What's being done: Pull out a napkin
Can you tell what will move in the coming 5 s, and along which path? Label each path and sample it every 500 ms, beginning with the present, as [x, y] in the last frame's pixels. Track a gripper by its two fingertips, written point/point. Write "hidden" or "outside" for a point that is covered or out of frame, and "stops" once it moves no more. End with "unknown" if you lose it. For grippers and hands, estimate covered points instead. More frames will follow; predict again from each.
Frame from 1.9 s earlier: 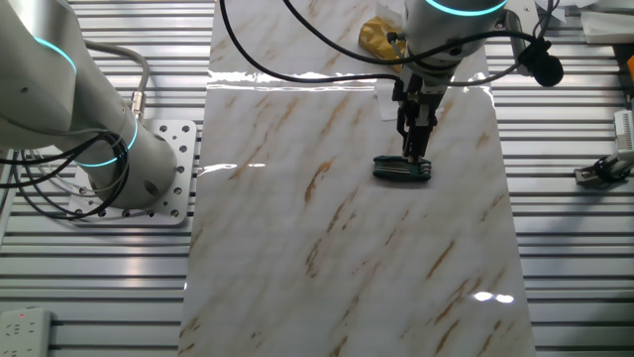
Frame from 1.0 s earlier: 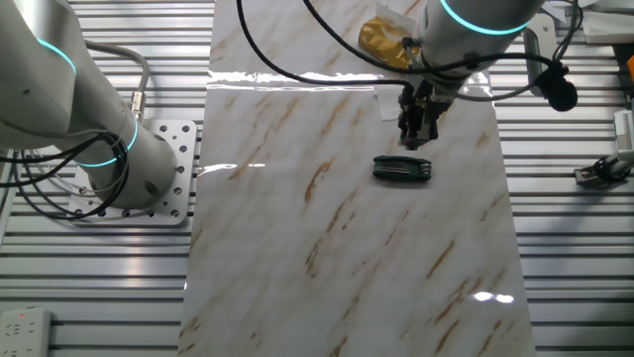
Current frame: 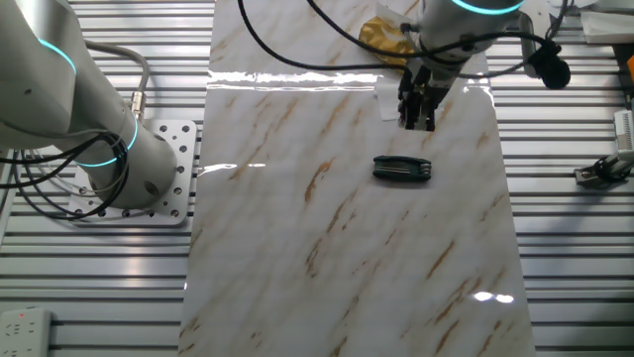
gripper: [404, 124]/[404, 124] [415, 96]/[415, 96] [424, 70]/[424, 70] [425, 58]/[425, 58] [430, 53]/[430, 53] [436, 46]/[436, 46] [442, 34]/[442, 34] stops

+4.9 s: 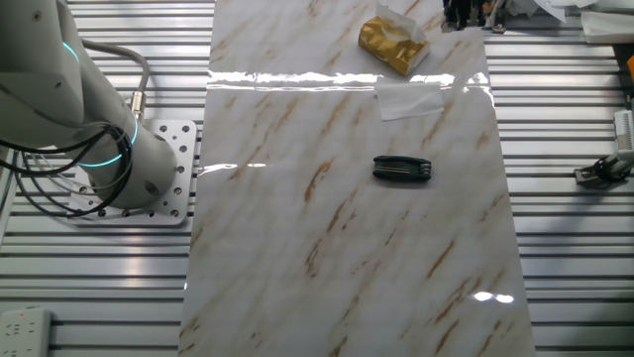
gripper: [444, 33]/[444, 33] [445, 32]/[445, 32] [444, 34]/[444, 34] [449, 33]/[449, 33] [451, 14]/[451, 14] [437, 13]/[437, 13] [424, 13]/[424, 13] [419, 20]/[419, 20] [418, 21]/[418, 21] [416, 22]/[417, 26] [413, 17]/[416, 34]

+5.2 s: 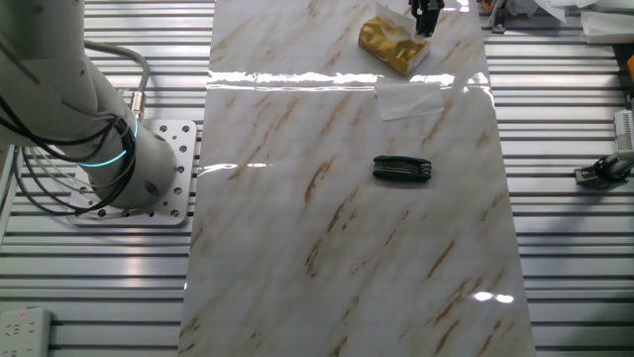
gripper: [412, 14]/[417, 38] [412, 8]/[419, 40] [414, 7]/[420, 39] [416, 12]/[419, 35] [416, 19]/[418, 29] [417, 24]/[417, 24] [417, 23]/[417, 24] [416, 15]/[419, 32] [417, 3]/[420, 38] stops

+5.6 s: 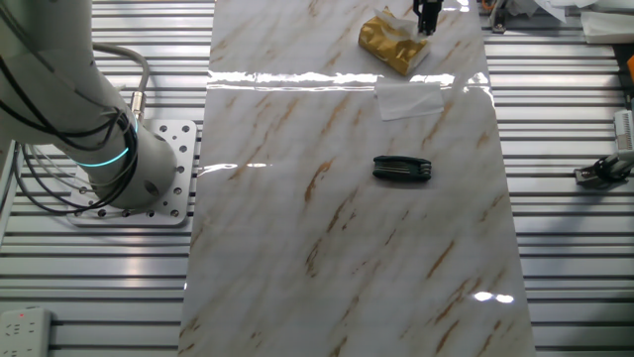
white napkin: [399, 25] [399, 25] [399, 25] [399, 25] [399, 25] [399, 24] [399, 24] [400, 28] [400, 32] [402, 35] [408, 36]
gold tissue pack: [393, 46] [393, 46] [393, 46] [393, 46] [393, 46] [393, 46] [393, 47] [393, 50] [393, 54] [393, 59] [395, 68]
gripper: [416, 0]/[421, 39] [416, 0]/[421, 40] [414, 4]/[419, 41] [413, 13]/[417, 44] [410, 18]/[414, 45] [411, 28]/[412, 39] [409, 35]/[409, 35] [407, 36]/[407, 36] [411, 30]/[411, 30] [410, 26]/[410, 26] [418, 3]/[418, 3]

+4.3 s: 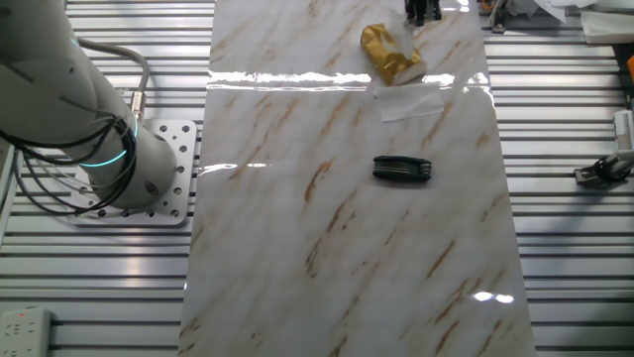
white napkin: [400, 35] [406, 35] [404, 22] [407, 14] [418, 16] [426, 18] [431, 20] stops
gold tissue pack: [392, 56] [394, 65] stops
gripper: [409, 30]/[409, 30] [415, 12]/[415, 12] outside outside outside outside stops

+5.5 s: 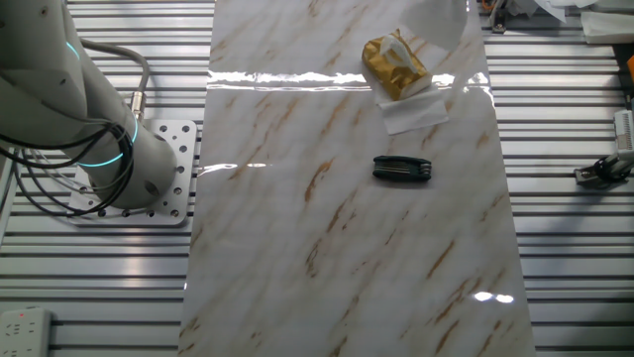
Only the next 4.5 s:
white napkin: [436, 18] [430, 35] [426, 55] [428, 77] [422, 91] [417, 106] [411, 119] [404, 131] stops
gripper: outside [455, 15]/[455, 15] [457, 50]/[457, 50] [456, 72]/[456, 72] [440, 97]/[440, 97] [437, 105]/[437, 105] [437, 103]/[437, 104] [438, 90]/[437, 113] [444, 77]/[446, 125] [416, 103]/[421, 156]

